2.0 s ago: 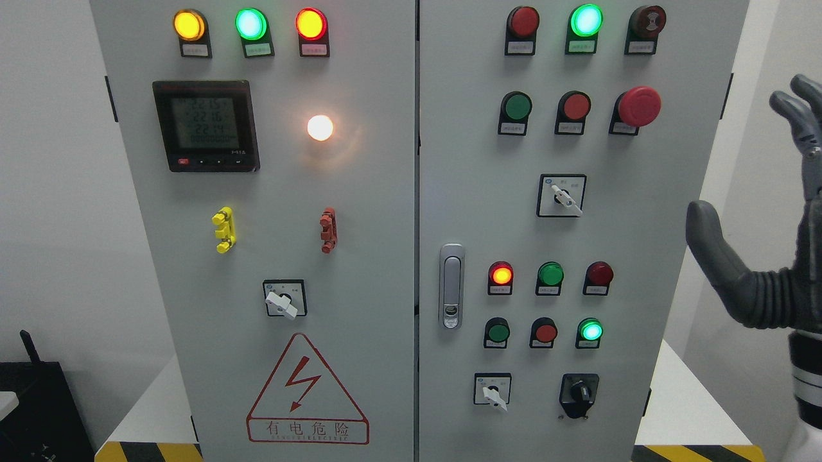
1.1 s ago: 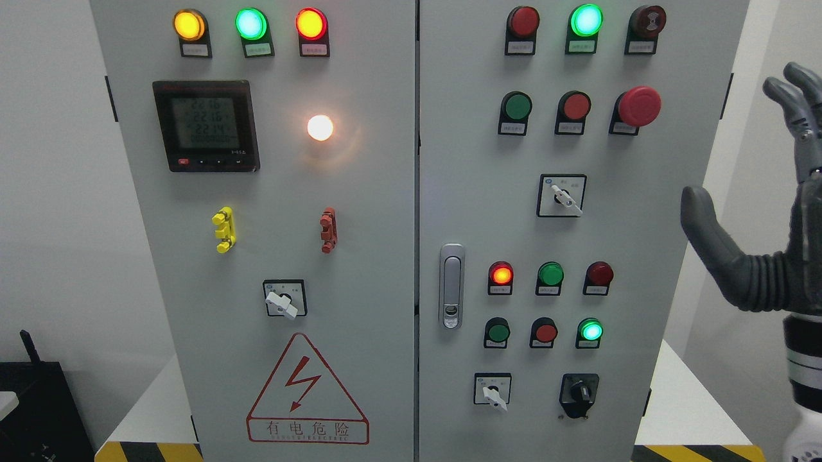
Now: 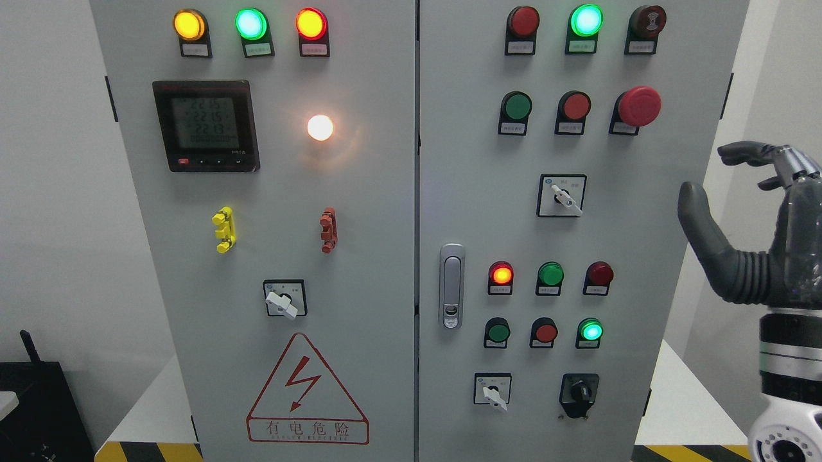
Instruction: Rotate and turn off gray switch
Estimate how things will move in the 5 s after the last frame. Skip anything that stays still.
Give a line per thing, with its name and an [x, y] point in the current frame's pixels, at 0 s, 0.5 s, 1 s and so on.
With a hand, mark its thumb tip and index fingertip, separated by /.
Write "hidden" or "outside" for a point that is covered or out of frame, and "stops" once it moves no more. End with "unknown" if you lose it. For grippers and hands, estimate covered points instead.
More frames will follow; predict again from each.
gray robot hand: [690, 186]/[721, 151] [656, 196]/[677, 205] [611, 214]/[640, 232] [585, 215]/[616, 222] [575, 209]/[607, 212] [569, 206]/[602, 208] [561, 207]/[595, 205] [555, 207]/[590, 203] [553, 205]/[587, 201] stops

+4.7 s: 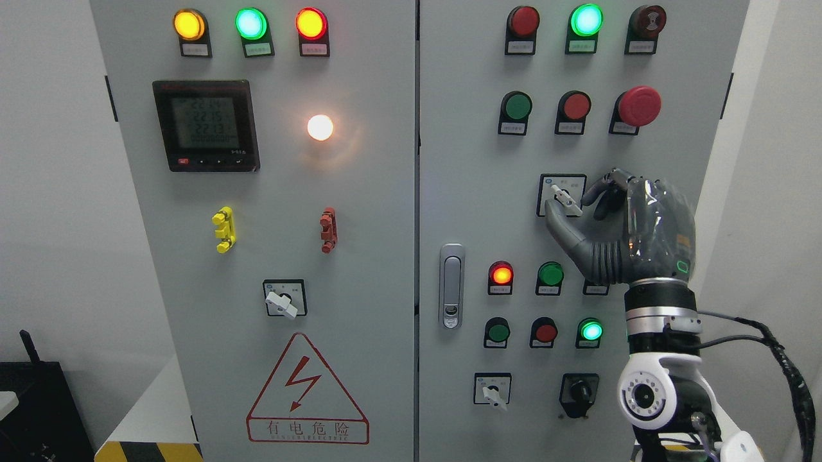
gray robot hand: [550, 203]/[582, 201] [549, 201]/[580, 203] [548, 200]/[579, 204] [548, 198]/[576, 205] [547, 196]/[573, 205] [546, 193]/[572, 207] [545, 192]/[570, 209] [543, 191]/[568, 210] stops

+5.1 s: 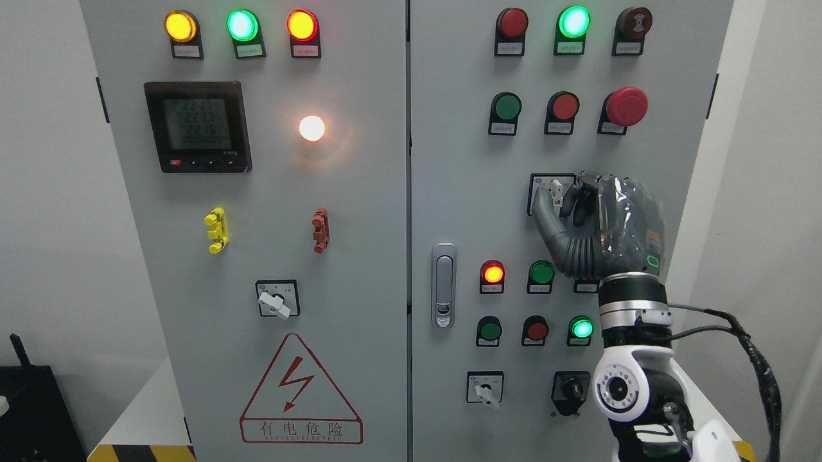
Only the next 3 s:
gray robot hand: [539, 187]/[563, 213] [542, 187]/[566, 213] [552, 186]/[573, 210] [563, 189]/[582, 213] [564, 212]/[581, 211] [575, 245]/[607, 201] [591, 282]/[651, 185]

